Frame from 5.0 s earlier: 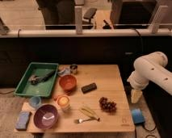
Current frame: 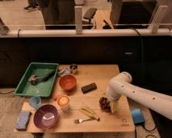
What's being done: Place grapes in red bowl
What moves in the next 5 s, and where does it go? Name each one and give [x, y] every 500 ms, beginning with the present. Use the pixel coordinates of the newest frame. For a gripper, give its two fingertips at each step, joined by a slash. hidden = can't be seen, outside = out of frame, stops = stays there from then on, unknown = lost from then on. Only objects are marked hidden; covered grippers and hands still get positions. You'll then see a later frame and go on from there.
bunch of dark red grapes: [107, 105] [107, 105] [107, 105] [107, 104] [106, 104] [106, 104] [106, 103] [105, 103] stops
robot's right gripper: [112, 109]/[102, 93] [111, 109]/[101, 94] [110, 109]/[100, 94] [110, 109]/[100, 94] [110, 109]/[100, 94] [110, 108]/[99, 94] [110, 108]/[99, 93] [109, 107]/[98, 93] [109, 107]/[98, 93] stops

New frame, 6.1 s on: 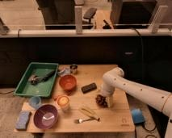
bunch of dark red grapes: [103, 101] [100, 99] [98, 97] [95, 95] [92, 93] [89, 91] [86, 89] [84, 87] [80, 86] [75, 87] [70, 88]
robot's right gripper: [108, 104]/[96, 91] [105, 101]/[98, 94] [102, 98]/[102, 97] [102, 96]/[102, 96] [100, 93]/[99, 92] [99, 90]/[98, 89] [94, 87]/[93, 87] [89, 86]/[88, 85] [84, 85]/[83, 84] [78, 84]/[77, 83] [71, 84]/[70, 83]

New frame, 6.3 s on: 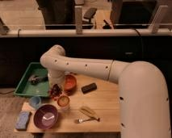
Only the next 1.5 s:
bunch of dark red grapes: [56, 91] [53, 95] [51, 95] [57, 89]
robot's right gripper: [58, 89]/[57, 88] [56, 92]/[55, 92] [54, 92]/[53, 92] [59, 86]/[58, 86]

